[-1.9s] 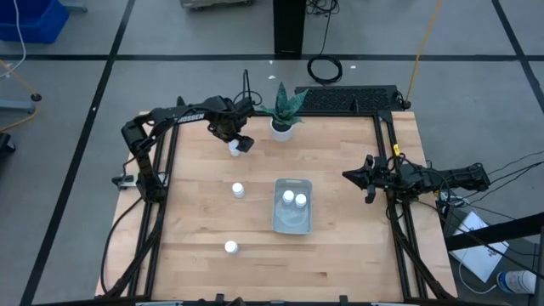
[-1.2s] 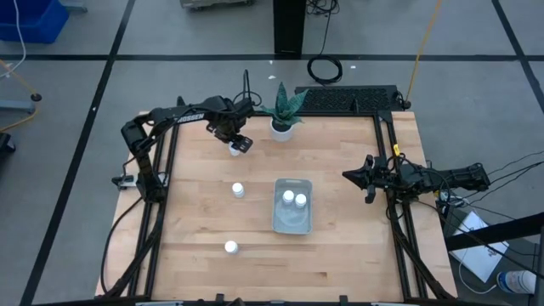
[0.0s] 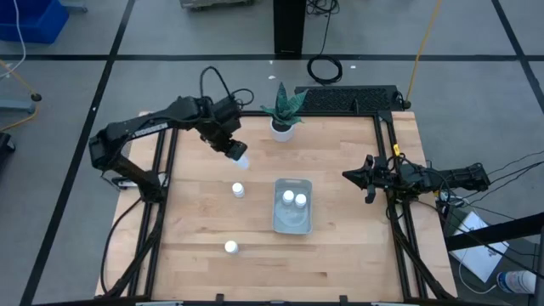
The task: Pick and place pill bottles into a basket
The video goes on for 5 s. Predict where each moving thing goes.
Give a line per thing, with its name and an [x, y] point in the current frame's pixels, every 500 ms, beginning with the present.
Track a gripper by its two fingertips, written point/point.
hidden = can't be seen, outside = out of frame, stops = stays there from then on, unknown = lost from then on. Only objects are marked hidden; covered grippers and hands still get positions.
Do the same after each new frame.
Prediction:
white pill bottle: [241, 160] [262, 175] [283, 191] [304, 207] [302, 209] hidden hidden hidden [299, 213] stops
robot's left gripper: [233, 153]/[239, 157] [268, 168]/[273, 173] [295, 194]/[300, 201] [299, 196]/[303, 203] [296, 197]/[299, 206] [295, 205]/[296, 214] [294, 206]/[296, 215] [296, 206]/[298, 216] [287, 201]/[289, 209] [263, 181]/[268, 196] [232, 188]/[238, 210]

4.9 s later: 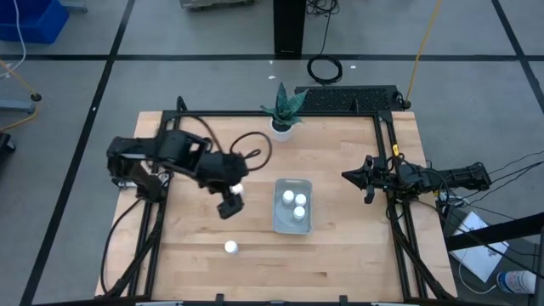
robot's left gripper: [236, 183]/[243, 204] [229, 203]/[233, 227] [237, 216]/[240, 240] [223, 227]/[229, 246] [229, 235]/[235, 253] [228, 235]/[234, 252] [230, 236]/[235, 254] [230, 239]/[235, 256] [231, 242]/[234, 254] [233, 242]/[236, 252] [237, 233]/[240, 241]

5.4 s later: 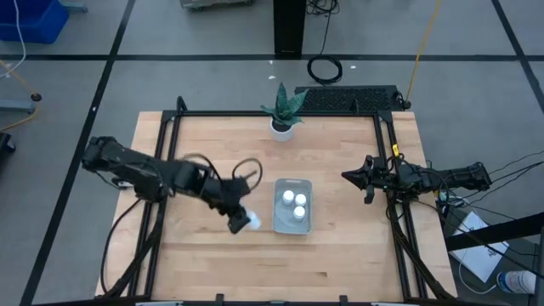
white pill bottle: [252, 220] [266, 202] [281, 183] hidden hidden hidden hidden hidden [287, 215] stops
robot's left gripper: [247, 212]/[251, 219] [264, 167]/[268, 172] [288, 166]/[291, 173] [283, 182]/[285, 191] [284, 197]/[286, 207] [284, 203]/[286, 212] [284, 207]/[286, 215] [284, 204]/[287, 215] [276, 193]/[278, 202] [243, 160]/[247, 168] [211, 134]/[221, 144]

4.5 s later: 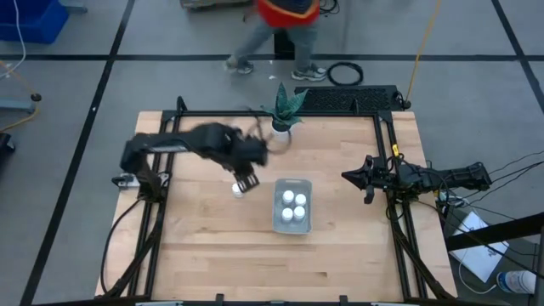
robot's left gripper: [243, 160]/[247, 168] [211, 134]/[221, 144] [209, 128]/[223, 144] [221, 151]/[232, 169] [230, 170]/[240, 184] [231, 178]/[242, 190] [235, 177]/[245, 190] [235, 183]/[244, 195] [233, 183]/[241, 194] [236, 185]/[242, 193] [237, 187]/[241, 195]

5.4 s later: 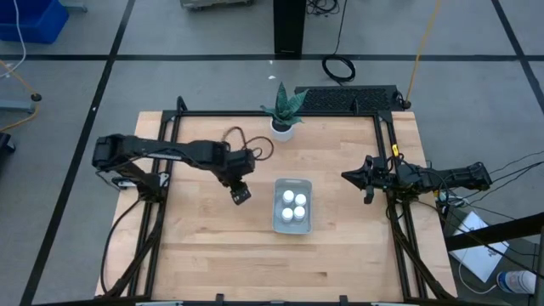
white pill bottle: hidden [258, 147] [265, 148] [273, 150] [285, 164] [286, 176] [285, 181] hidden hidden hidden hidden
robot's left gripper: [241, 185]/[245, 192] [252, 151]/[254, 156] [248, 129]/[245, 132] [262, 138]/[263, 145] [282, 156]/[283, 165] [285, 170]/[286, 179] [284, 174]/[284, 184] [282, 178]/[281, 187] [283, 182]/[283, 191] stops

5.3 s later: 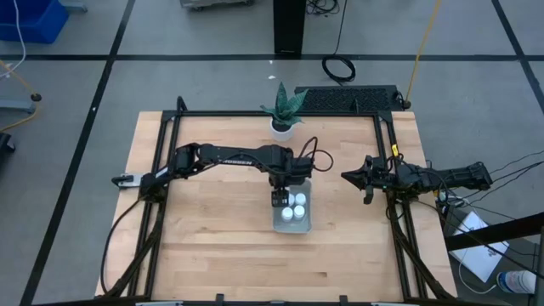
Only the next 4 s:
robot's left gripper: [281, 181]/[281, 194] [279, 177]/[280, 190] [280, 168]/[282, 183] [276, 161]/[276, 163] [262, 158]/[262, 158] [212, 156]/[213, 158] [211, 172]/[212, 174] [208, 172]/[208, 174] [212, 180]/[212, 183]

